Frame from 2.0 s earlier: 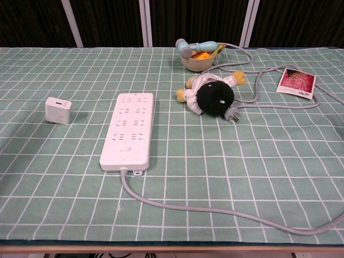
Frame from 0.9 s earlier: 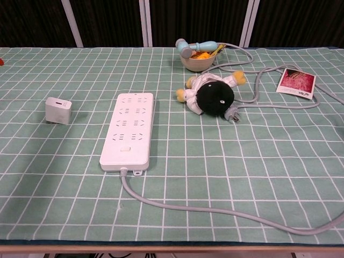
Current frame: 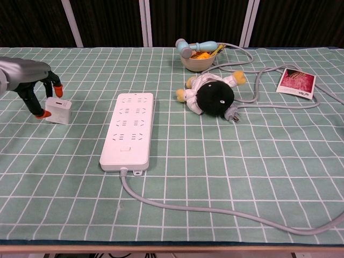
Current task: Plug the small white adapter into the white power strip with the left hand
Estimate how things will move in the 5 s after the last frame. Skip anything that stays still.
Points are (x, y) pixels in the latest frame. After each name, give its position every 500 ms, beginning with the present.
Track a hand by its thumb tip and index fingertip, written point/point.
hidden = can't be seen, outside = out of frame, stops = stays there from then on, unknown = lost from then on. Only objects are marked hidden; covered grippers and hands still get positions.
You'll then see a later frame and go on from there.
small white adapter: (58, 111) (58, 111) (60, 107) (74, 90) (98, 83) (117, 92) (126, 96) (130, 98) (130, 100) (124, 103) (125, 103)
white power strip: (128, 131) (128, 131) (128, 131) (128, 131) (128, 131) (128, 131) (128, 131) (128, 131) (127, 132) (122, 134) (122, 134)
left robot hand: (50, 114)/(60, 96) (55, 115)/(63, 100) (62, 111)/(67, 98) (76, 92)/(81, 80) (101, 84)/(106, 72) (119, 94)/(123, 82) (129, 97)/(132, 85) (132, 99)/(136, 87) (133, 101)/(136, 89) (127, 104)/(130, 92) (127, 106)/(130, 94)

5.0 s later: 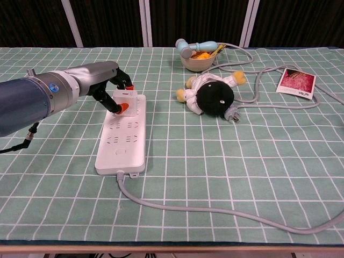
small white adapter: (125, 103) (118, 107) (115, 108) (113, 108) stops
white power strip: (122, 134) (115, 139) (112, 140) stops
left robot hand: (128, 105)/(131, 94) (121, 110)/(124, 97) (116, 115)/(123, 74) (126, 95)/(126, 49) (147, 68)/(126, 59) (152, 85)/(127, 74) (149, 91)/(123, 80) (156, 87)/(127, 76) (148, 87)/(120, 76) (142, 92)/(114, 82) (140, 92)/(111, 82)

